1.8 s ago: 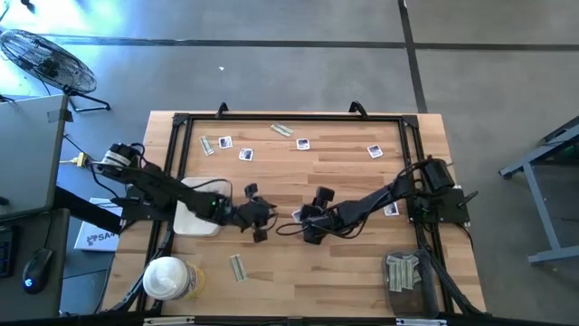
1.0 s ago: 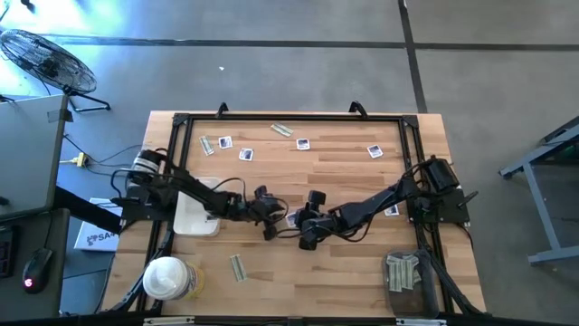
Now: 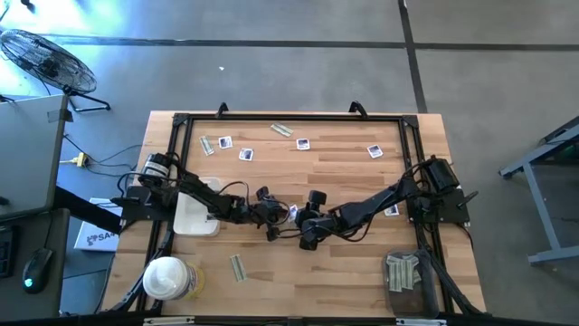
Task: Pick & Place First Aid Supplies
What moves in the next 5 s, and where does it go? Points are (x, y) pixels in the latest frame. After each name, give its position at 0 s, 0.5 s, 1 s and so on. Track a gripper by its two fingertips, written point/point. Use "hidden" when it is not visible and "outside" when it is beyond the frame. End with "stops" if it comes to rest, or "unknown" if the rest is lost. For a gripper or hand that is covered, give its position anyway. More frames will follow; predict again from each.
square white and blue wipe packet: (292, 213) (264, 205) (235, 197) (211, 193) hidden hidden hidden hidden hidden hidden hidden
robot's left gripper: (286, 211)/(286, 211) (275, 203)/(275, 203) (233, 187)/(233, 187) (203, 194)/(203, 194) (204, 194)/(204, 194) (204, 186)/(207, 190) (213, 178)/(217, 182) (214, 177)/(218, 181) (214, 178)/(217, 182) (214, 179)/(217, 183) (218, 182)/(222, 186)
robot's right gripper: (296, 222)/(298, 211) (296, 223)/(299, 212) (296, 223)/(298, 213) (295, 223)/(297, 213) (294, 221)/(296, 211) (292, 211)/(296, 200) (292, 150)/(298, 143) (294, 146)/(300, 140) (298, 151)/(304, 144) (299, 165)/(304, 158) (288, 200)/(290, 191)

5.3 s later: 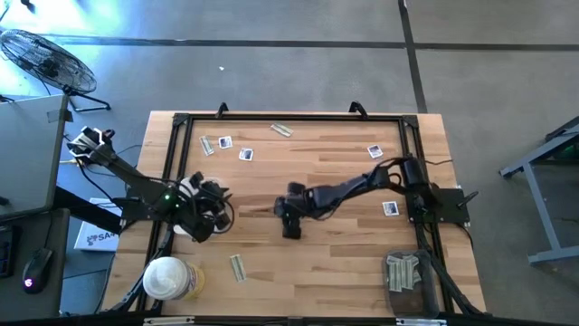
square white and blue wipe packet: hidden (286, 206) (286, 206) (286, 206) (287, 207) (262, 199) (237, 192) (222, 192) (213, 199) hidden (206, 201)
robot's left gripper: (230, 189)/(232, 194) (255, 204)/(257, 210) (284, 213)/(285, 220) (287, 211)/(288, 218) (286, 213)/(286, 213) (280, 205)/(280, 205) (250, 197)/(250, 197) (204, 197)/(204, 197) (208, 204)/(208, 204) (210, 208)/(212, 213) (234, 180)/(237, 186)
robot's right gripper: (283, 218)/(284, 208) (292, 221)/(294, 210) (318, 216)/(323, 206) (316, 210)/(321, 201) (316, 211)/(321, 202) (316, 212)/(321, 202) (315, 212)/(320, 202) (313, 209)/(319, 200) (311, 210)/(317, 200) (309, 217)/(313, 207) (303, 221)/(307, 210)

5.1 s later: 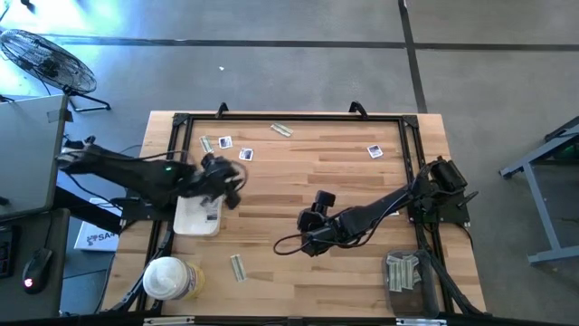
square white and blue wipe packet: (246, 154) hidden hidden (246, 154) (247, 158) (241, 168) (209, 189) (204, 195) hidden hidden (209, 203)
robot's left gripper: (239, 172)/(243, 178) (249, 152)/(254, 154) (238, 152)/(244, 153) (238, 156)/(241, 157) (239, 157)/(240, 157) (239, 161)/(239, 161) (200, 183)/(201, 184) (202, 192)/(203, 192) (205, 193)/(206, 194) (199, 188)/(206, 194) (218, 155)/(226, 161)

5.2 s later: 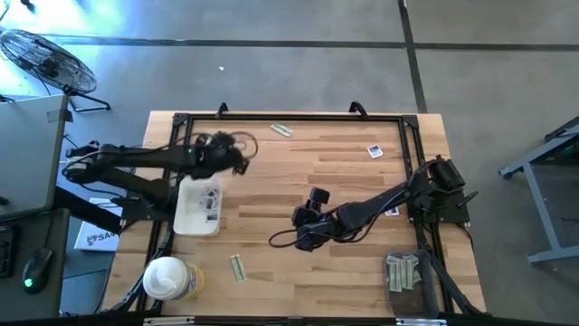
robot's left gripper: (228, 143)/(236, 148) (235, 133)/(244, 136) (232, 133)/(241, 136) (228, 136)/(237, 138) (230, 141)/(237, 142) (233, 143)/(234, 143) (227, 142)/(231, 143) (223, 147)/(229, 148) (227, 148)/(227, 148) (230, 150)/(230, 150) (217, 186)/(217, 186)

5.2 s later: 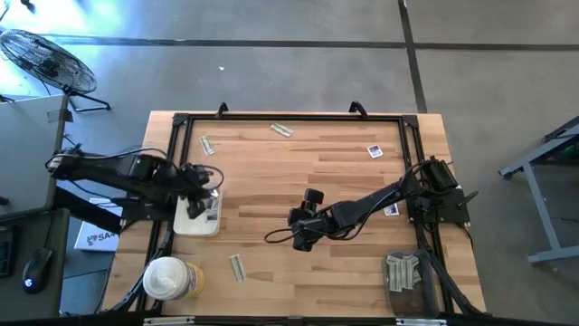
long pale wrapped bandage: (238, 267) (238, 267) (238, 267) (238, 267) (238, 267) (238, 267) hidden hidden hidden (267, 219) (270, 219)
robot's left gripper: (211, 195)/(211, 195) (204, 201)/(204, 202) (205, 207)/(208, 213) (229, 222)/(229, 230) (234, 254)/(233, 263) (237, 251)/(237, 259) (236, 252)/(236, 260) (234, 247)/(234, 248) (252, 216)/(252, 216) (263, 218)/(263, 218) (264, 219)/(264, 219)
robot's right gripper: (293, 222)/(296, 211) (292, 223)/(294, 212) (280, 234)/(281, 223) (280, 236)/(280, 224) (279, 235)/(280, 223) (279, 235)/(280, 223) (280, 235)/(280, 223) (280, 235)/(280, 223) (276, 231)/(277, 219) (274, 227)/(276, 216) (278, 221)/(278, 219)

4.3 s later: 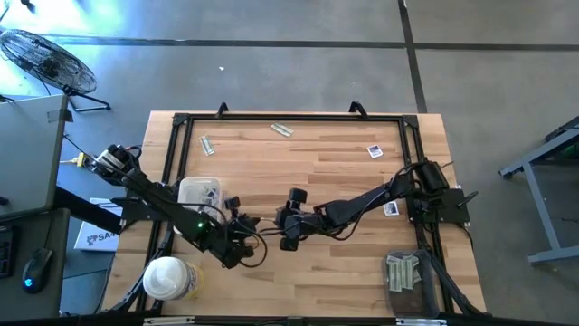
long pale wrapped bandage: (266, 219) (269, 219) (270, 219) (292, 218) hidden hidden hidden hidden hidden (412, 282) (412, 282)
robot's left gripper: (260, 219)/(260, 219) (264, 219)/(264, 219) (263, 217)/(264, 219) (244, 201)/(246, 212) (241, 201)/(243, 212) (241, 193)/(243, 204) (241, 191)/(244, 202) (243, 193)/(245, 204) stops
robot's right gripper: (274, 222)/(277, 211) (277, 224)/(278, 216) (278, 220)/(278, 219) (301, 222)/(301, 222) (382, 250)/(382, 250) (414, 270)/(414, 270) (416, 285)/(416, 285) (415, 293)/(415, 293) (416, 284)/(419, 282) (420, 279)/(426, 274) (391, 257)/(397, 254)

